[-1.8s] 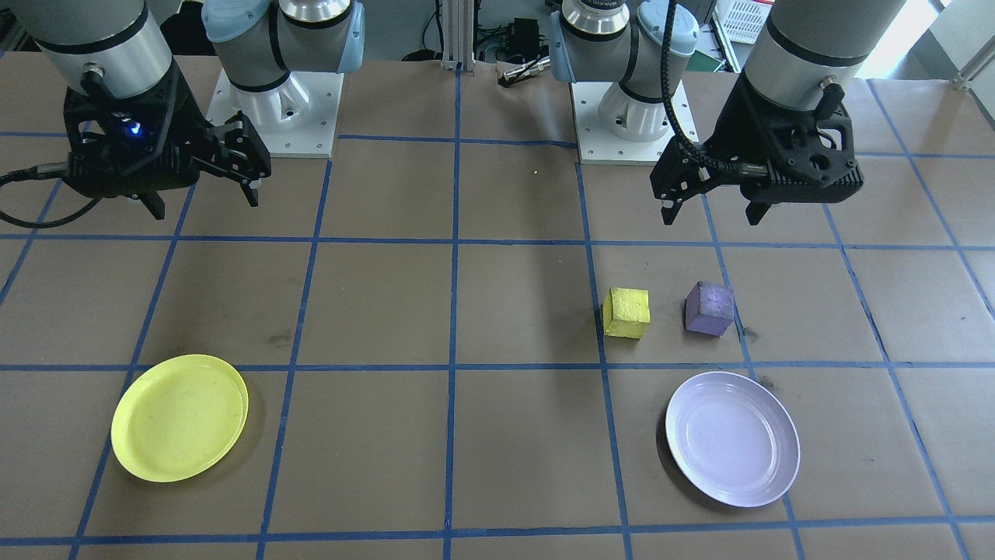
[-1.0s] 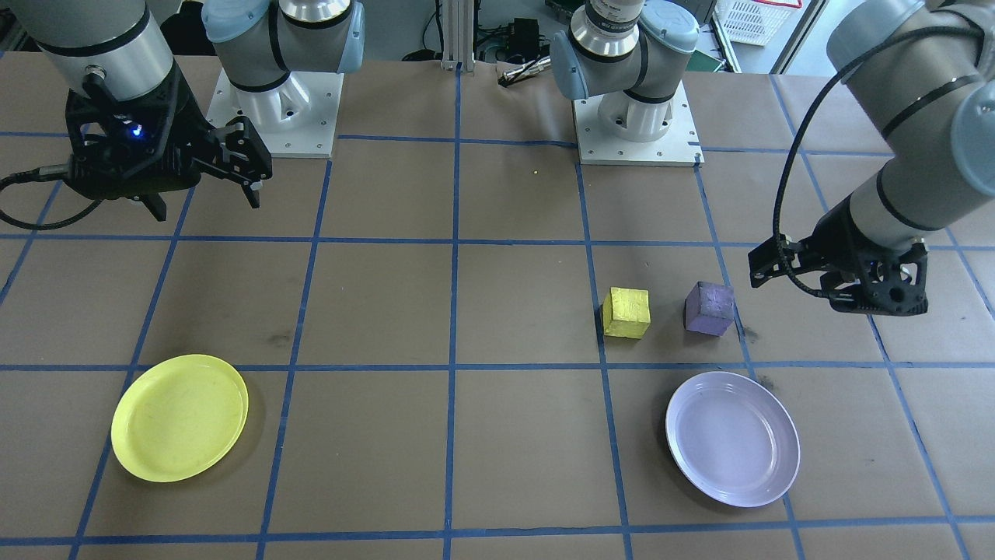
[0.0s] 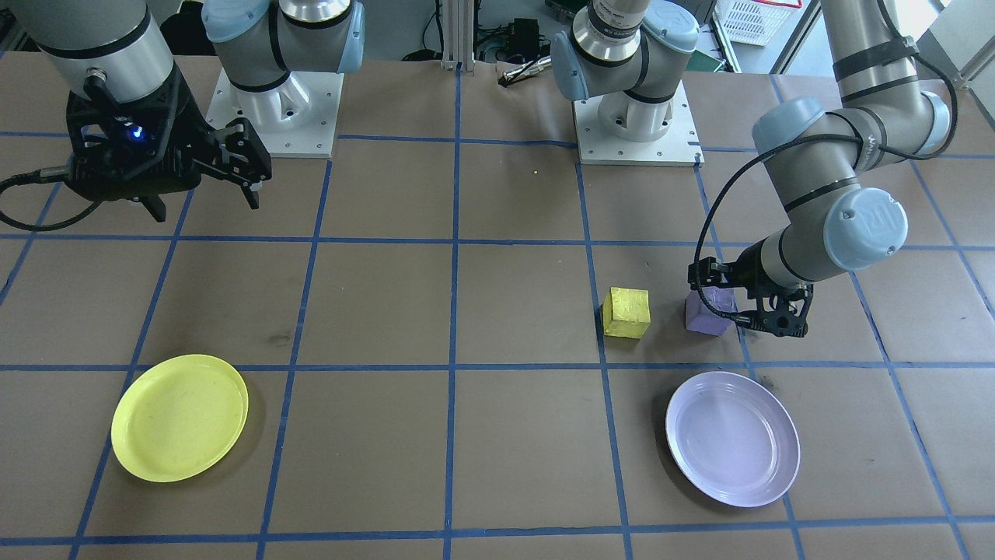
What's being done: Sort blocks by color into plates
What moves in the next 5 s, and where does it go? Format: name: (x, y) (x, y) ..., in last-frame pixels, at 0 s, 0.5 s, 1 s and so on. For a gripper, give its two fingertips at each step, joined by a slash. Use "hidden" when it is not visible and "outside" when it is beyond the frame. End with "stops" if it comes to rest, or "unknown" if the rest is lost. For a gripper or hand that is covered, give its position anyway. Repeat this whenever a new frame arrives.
purple block: (709, 308) (709, 308) (709, 308) (709, 309) (711, 310) (729, 345) (747, 380) (765, 415) (761, 421) (758, 427) (753, 437)
robot's left gripper: (748, 295)/(696, 287) (747, 305)/(695, 297) (740, 308)/(689, 300) (715, 310)/(702, 308) (717, 308)/(706, 306) (783, 319)/(764, 317) (796, 388)/(776, 388) (781, 414)/(761, 414) (778, 417)/(746, 418) (797, 425)/(740, 427) (809, 428)/(749, 429)

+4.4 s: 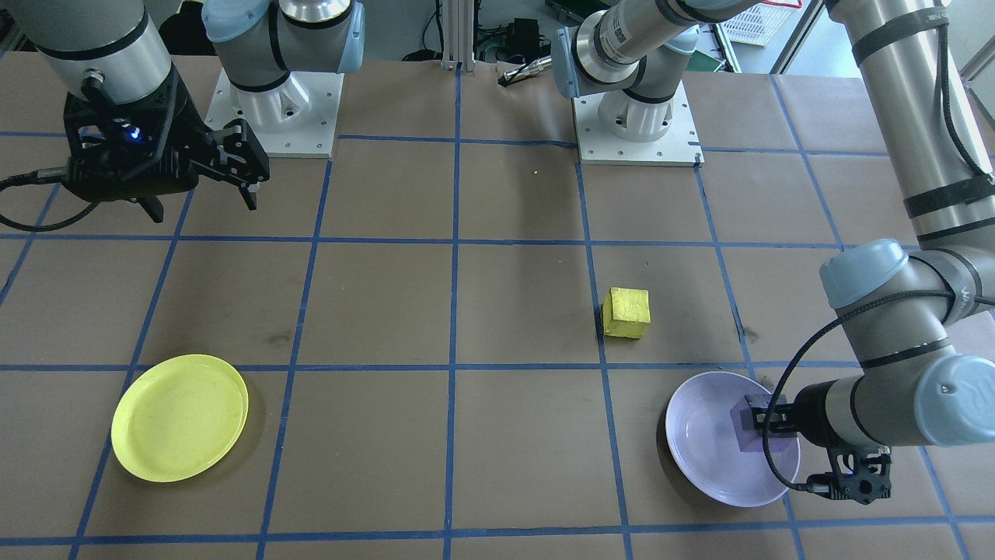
purple block: (759, 425) (754, 435) (749, 445) stops
yellow block: (627, 311) (627, 311) (627, 311) (627, 311) (627, 311) (627, 311) (626, 311) (625, 311) (607, 296) (573, 280) (507, 282)
robot's left gripper: (793, 422)/(739, 424) (805, 429)/(746, 431) (834, 417)/(769, 419) (804, 401)/(737, 406) (697, 352)/(634, 351) (666, 314)/(610, 305) (656, 309)/(603, 300) (629, 311)/(618, 310) (627, 308)/(623, 307) (561, 268)/(560, 268) (449, 262)/(449, 262)

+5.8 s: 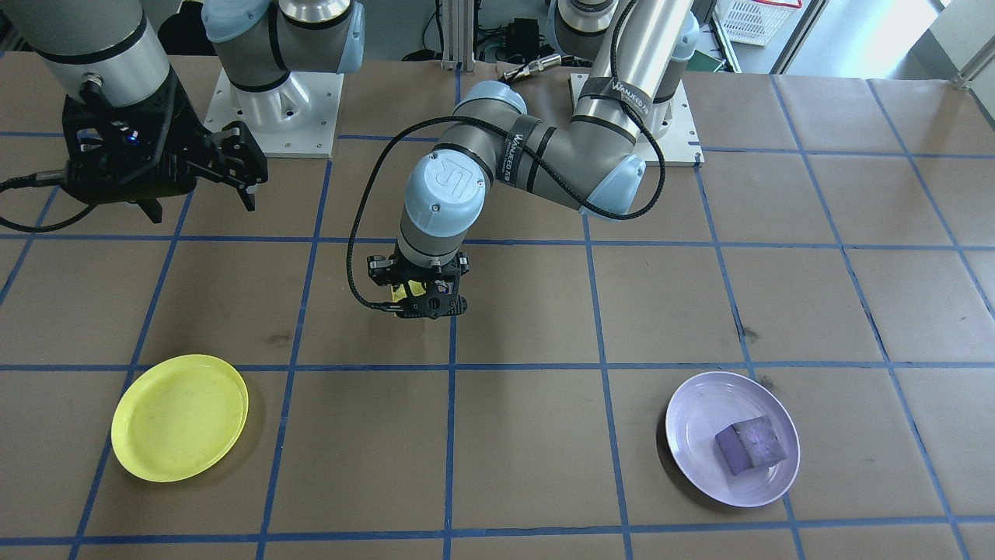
yellow block: (409, 285) (406, 302) (404, 314) (404, 314) (404, 314) (404, 314) (404, 314) (404, 314) (404, 314) (371, 322) (305, 338)
robot's left gripper: (432, 282)/(387, 285) (428, 304)/(375, 306) (430, 305)/(371, 305) (535, 327)/(470, 321) (692, 317)/(626, 319) (789, 260)/(710, 269) (804, 251)/(723, 261) (802, 258)/(722, 268) (806, 263)/(725, 274) stops
robot's right gripper: (249, 205)/(163, 216) (249, 203)/(163, 214) (248, 207)/(162, 218) (255, 215)/(171, 226) (324, 252)/(253, 269) (401, 277)/(342, 301) (426, 285)/(372, 307) (432, 292)/(379, 314) (410, 312)/(407, 313) (410, 320)/(410, 320) (377, 328)/(377, 328)

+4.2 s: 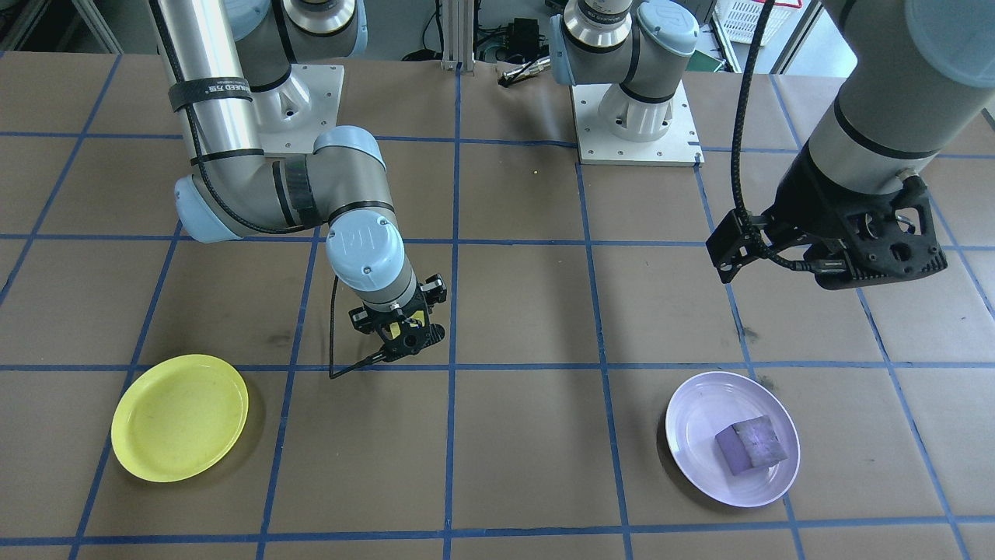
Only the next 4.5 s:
yellow block: (404, 314) (338, 330) (272, 346) (217, 364) (194, 390) (172, 415) (158, 430) stops
robot's right gripper: (410, 318)/(410, 318) (406, 324)/(406, 324) (313, 339)/(313, 339) (205, 366)/(205, 366) (182, 392)/(153, 398) (194, 400)/(124, 412) (181, 384)/(107, 396) (198, 273)/(121, 279) (229, 185)/(150, 188) (244, 182)/(165, 185)

